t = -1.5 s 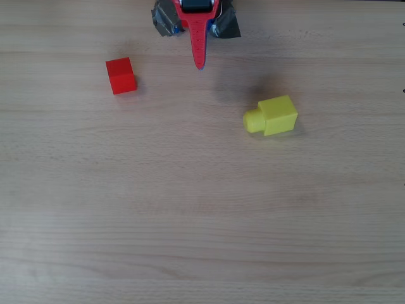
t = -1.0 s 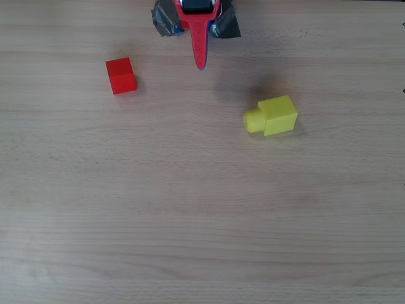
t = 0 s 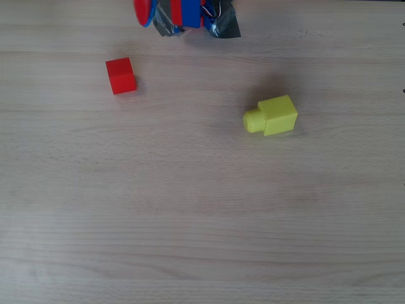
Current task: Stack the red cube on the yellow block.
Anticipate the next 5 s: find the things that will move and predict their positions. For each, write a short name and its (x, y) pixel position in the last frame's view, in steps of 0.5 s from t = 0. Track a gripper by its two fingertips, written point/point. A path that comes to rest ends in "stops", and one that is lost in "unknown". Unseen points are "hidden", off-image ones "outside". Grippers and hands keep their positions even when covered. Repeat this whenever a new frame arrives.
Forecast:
red cube: (121, 76) (121, 76) (121, 76) (121, 76) (121, 76) (121, 76) (121, 76) (121, 76) (118, 72) (132, 71) (176, 68)
gripper: (146, 29)/(146, 29) (121, 33)/(121, 33) (111, 19)/(108, 34) (113, 36)/(111, 54) (119, 38)/(122, 63) (120, 45)/(127, 79) (121, 55)/(129, 87) (124, 57)/(131, 88) (119, 64)/(121, 81) (115, 67)/(114, 83) (156, 74)/(159, 88)

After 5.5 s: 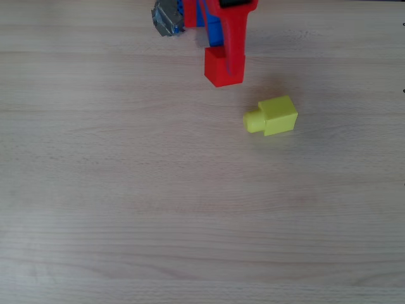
red cube: (224, 65) (264, 60) (279, 73) (277, 80) (281, 83) (282, 85) (279, 90) (280, 93) (279, 95) stops
gripper: (221, 64)/(232, 75) (259, 60)/(274, 68) (276, 71)/(292, 79) (268, 79)/(283, 90) (274, 78)/(289, 91) (277, 81)/(291, 93) (273, 85)/(287, 97) (272, 90)/(287, 103) (267, 91)/(290, 111) (273, 71)/(301, 87) (214, 40)/(215, 41)

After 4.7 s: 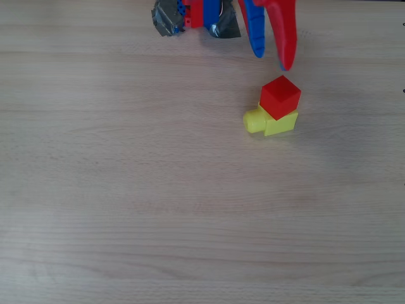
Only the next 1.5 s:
gripper: (261, 60)/(282, 72) (207, 35)/(207, 35) (198, 46)/(198, 46) (193, 61)/(193, 61)

